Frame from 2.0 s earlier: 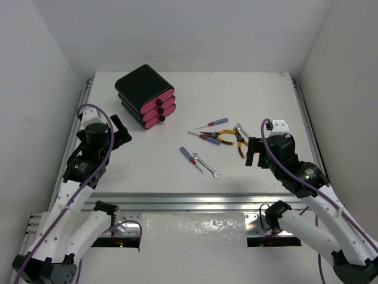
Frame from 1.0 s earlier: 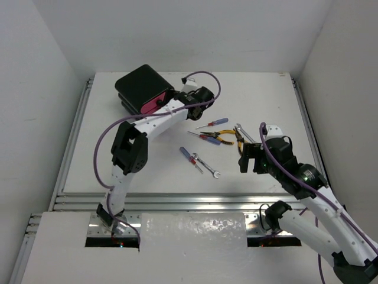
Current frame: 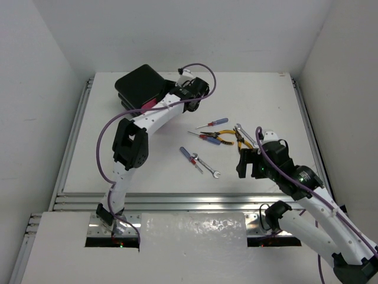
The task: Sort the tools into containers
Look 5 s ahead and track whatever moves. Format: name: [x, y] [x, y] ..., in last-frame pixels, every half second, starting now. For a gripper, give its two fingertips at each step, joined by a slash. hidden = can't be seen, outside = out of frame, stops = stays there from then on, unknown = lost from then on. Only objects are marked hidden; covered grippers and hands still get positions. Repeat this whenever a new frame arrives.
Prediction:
pink drawer with black knob: [149, 93] [149, 93] [149, 93] [149, 93] [149, 93] [150, 93] [151, 95] [159, 103] [161, 105] stops
robot's left gripper: [157, 98]/[169, 100] [162, 101]/[175, 103] [161, 105]/[173, 107] [159, 105]/[172, 108] [155, 104]/[166, 106] [156, 103]/[162, 105] [160, 106]/[164, 107] [168, 116]/[172, 117] [167, 117]/[186, 117] [129, 108]/[151, 99] [111, 130]/[134, 122]
robot's right gripper: [237, 168]/[258, 166] [237, 167]/[258, 166] [237, 169]/[257, 167] [235, 169]/[255, 168] [232, 171]/[252, 170] [230, 170]/[250, 168] [230, 170]/[250, 168] [228, 171]/[247, 169] [221, 171]/[237, 168] [194, 162]/[203, 158] [185, 155]/[188, 153]

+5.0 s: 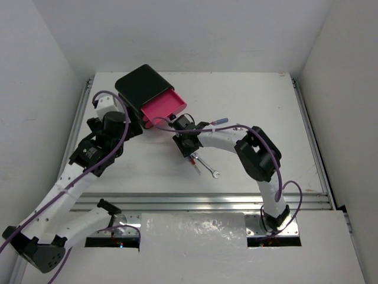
blue and red screwdriver: [191, 160] [190, 165] [175, 106] [164, 100] [163, 109] [170, 114] [173, 115] stops
blue and red screwdriver: hidden hidden [205, 138] [205, 138] [205, 138] [205, 138] [205, 138] [205, 138] [203, 132] [198, 114] [168, 105]
robot's right gripper: [185, 155]/[188, 153] [184, 159]/[184, 159] [173, 95]/[174, 95] [167, 91]/[168, 91] [160, 90]/[168, 95] [182, 100]/[197, 99] [208, 133]/[213, 130] [210, 141]/[214, 139] [208, 149]/[208, 149] [207, 125]/[207, 125] [163, 112]/[163, 112]

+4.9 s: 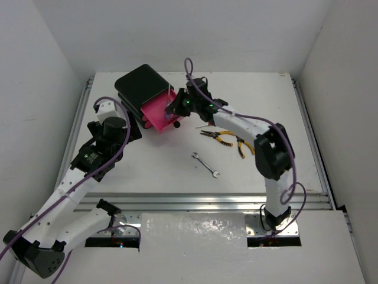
blue and red screwdriver: [169, 102] [165, 117] stops
blue and red screwdriver: [213, 123] [213, 123] [213, 123] [213, 123] [214, 124] [211, 122] [186, 100] [170, 110] [167, 114] stops
robot's right gripper: [166, 110]/[166, 110] [155, 115]/[163, 118] [199, 91]/[211, 94] [213, 118]/[222, 122] [217, 121]/[221, 123] [215, 120]/[215, 120] [185, 93]/[185, 93] [164, 103]/[165, 104] [161, 102]/[175, 106] [180, 130]/[188, 128] [173, 129]/[180, 126]

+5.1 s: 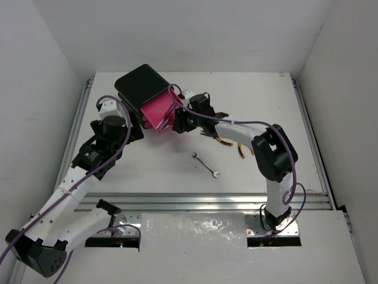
pink drawer with black knob: [162, 109] [162, 108] [160, 107] [152, 101] [148, 97] [146, 94] [145, 93] stops
blue and red screwdriver: [171, 118] [170, 118] [168, 116] [159, 110] [157, 107] hidden hidden hidden hidden hidden hidden
blue and red screwdriver: [167, 119] [166, 118] [165, 116] [156, 110] [154, 107] hidden hidden hidden hidden hidden hidden
blue and red screwdriver: [167, 114] [167, 114] [166, 112] [155, 106] [154, 105] hidden hidden hidden hidden hidden hidden
robot's right gripper: [173, 128]/[179, 126] [172, 127]/[175, 126] [172, 124]/[174, 123] [163, 117]/[166, 116] [158, 113]/[161, 112] [151, 108]/[158, 105] [149, 108]/[156, 104] [147, 106]/[154, 102] [153, 116]/[163, 111] [147, 107]/[156, 103] [150, 112]/[157, 109]

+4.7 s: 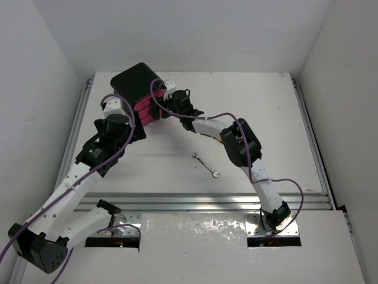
pink drawer with black knob: [145, 99] [145, 98] [148, 103] [157, 112] [160, 115] stops
yellow-handled pliers: [219, 137] hidden hidden hidden hidden [219, 137] [219, 138] [219, 140] [218, 143] [216, 144] [196, 124]
robot's right gripper: [148, 111]/[157, 107] [151, 112]/[155, 110] [155, 114]/[157, 113] [167, 126]/[169, 125] [173, 134]/[186, 129] [207, 129]/[219, 125] [210, 136]/[216, 130] [213, 139]/[215, 137] [213, 147]/[215, 146] [209, 138]/[211, 138] [192, 123]/[194, 123]

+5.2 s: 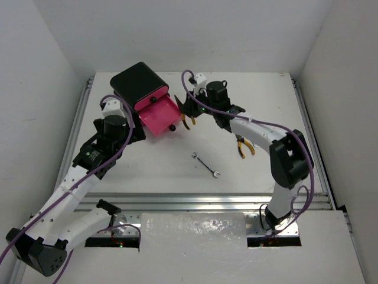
yellow-handled pliers: [185, 112] [166, 100] [165, 109] [163, 118] stops
yellow-handled pliers: [244, 144] [244, 144] [244, 144] [244, 144] [244, 144] [244, 144] [244, 144] [244, 144] [233, 143] [207, 125] [184, 109]
robot's right gripper: [180, 109]/[182, 108] [162, 96]/[163, 95] [162, 107]/[163, 105] [161, 111]/[165, 104] [167, 110]/[177, 100] [230, 123]/[239, 121] [236, 136]/[242, 134] [236, 138]/[240, 137] [227, 142]/[228, 142] [205, 121]/[205, 121] [174, 104]/[175, 104]

